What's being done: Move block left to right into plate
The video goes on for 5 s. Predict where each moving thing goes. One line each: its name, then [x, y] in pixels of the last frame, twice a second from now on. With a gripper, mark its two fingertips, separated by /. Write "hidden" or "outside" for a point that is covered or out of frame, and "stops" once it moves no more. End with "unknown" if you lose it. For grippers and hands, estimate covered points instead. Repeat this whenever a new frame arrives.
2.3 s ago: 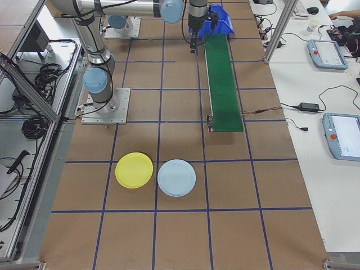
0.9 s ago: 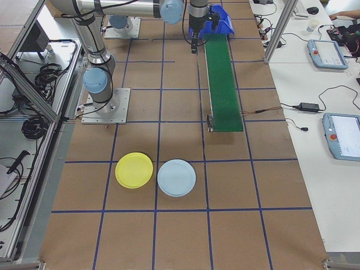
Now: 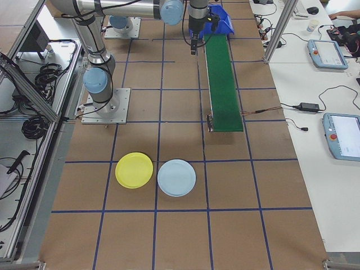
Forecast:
purple block: hidden hidden hidden hidden hidden [218, 29] [218, 33] [218, 39] [219, 43] [219, 46] [220, 49]
robot's left gripper: [201, 14]/[202, 21] [195, 26]/[196, 30] [200, 18]/[200, 21] outside/[201, 2] [211, 10]/[211, 13] [216, 26]/[217, 31] [216, 30]/[217, 35] [219, 15]/[220, 22] [218, 3]/[219, 11] [213, 14]/[215, 20] [208, 20]/[211, 26]

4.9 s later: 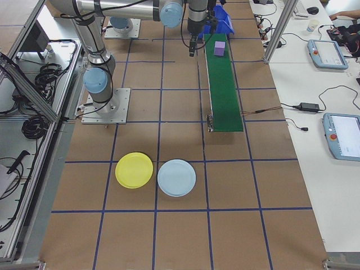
purple block: [219, 48] [220, 52] [220, 55] [220, 59] hidden hidden hidden hidden [223, 78] [224, 83] [225, 87]
yellow block: hidden hidden hidden hidden hidden [209, 1] [212, 11] [215, 23] [219, 35] [220, 38] [220, 41]
robot's left gripper: [209, 19]/[212, 25] [209, 18]/[212, 25] [210, 13]/[213, 20] [206, 21]/[208, 26] [208, 24]/[208, 25] [208, 3]/[208, 5] [211, 9]/[211, 11] [219, 25]/[219, 31] [218, 27]/[218, 33] [207, 3]/[207, 10] outside
robot's right gripper: [194, 45]/[192, 56] [199, 52]/[195, 64] [201, 63]/[198, 76] [210, 68]/[208, 82] [222, 78]/[220, 93] [227, 77]/[225, 93] [227, 77]/[225, 92] [228, 79]/[226, 94] [230, 79]/[227, 94] stops

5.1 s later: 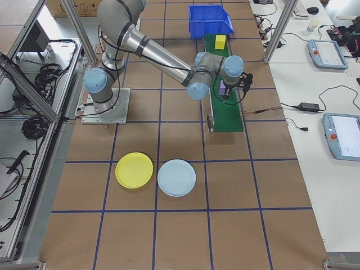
purple block: [225, 88] [226, 93] [223, 101] [217, 111] [210, 120] [198, 139] [183, 162] [176, 175] stops
yellow block: [220, 42] [221, 46] [221, 49] [222, 53] [222, 56] [223, 59] [223, 63] [224, 67] [225, 71] [225, 75] [226, 80]
robot's right gripper: [232, 80]/[228, 95] [232, 82]/[228, 97] [230, 92]/[227, 101] [225, 105]/[225, 107] [215, 116]/[214, 119] [187, 145]/[186, 149] [172, 163]/[168, 180] [176, 166]/[172, 184] [187, 150]/[184, 168] [206, 113]/[204, 129] [221, 95]/[219, 111]

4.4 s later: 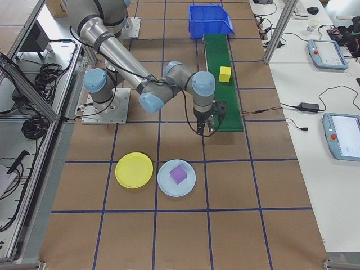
yellow block: [225, 74] [226, 79] [226, 83] [227, 88] [228, 92] [229, 97] [229, 101] [219, 108] [204, 117] [173, 137] [141, 157]
robot's left gripper: outside outside outside outside outside outside outside outside/[191, 4] outside/[194, 1] outside/[194, 0] outside
robot's right gripper: [203, 117]/[201, 133] [220, 98]/[218, 113] [224, 86]/[221, 100] [228, 84]/[224, 99] [231, 84]/[227, 99] [234, 86]/[231, 101] [231, 95]/[230, 103] [229, 107]/[229, 110] [202, 119]/[202, 122] [163, 140]/[162, 143] [143, 148]/[137, 162]

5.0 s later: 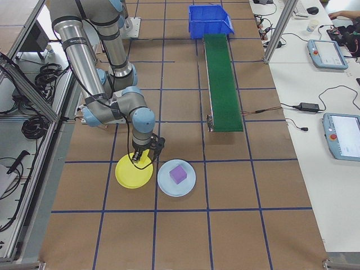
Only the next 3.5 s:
yellow block: [141, 157] [138, 161] [134, 165] stops
robot's right gripper: [143, 148]/[137, 162] [143, 152]/[135, 168] [158, 148]/[150, 164] [186, 109]/[179, 123] [197, 66]/[193, 79] [195, 44]/[194, 57] [190, 42]/[190, 54] [190, 40]/[190, 51]

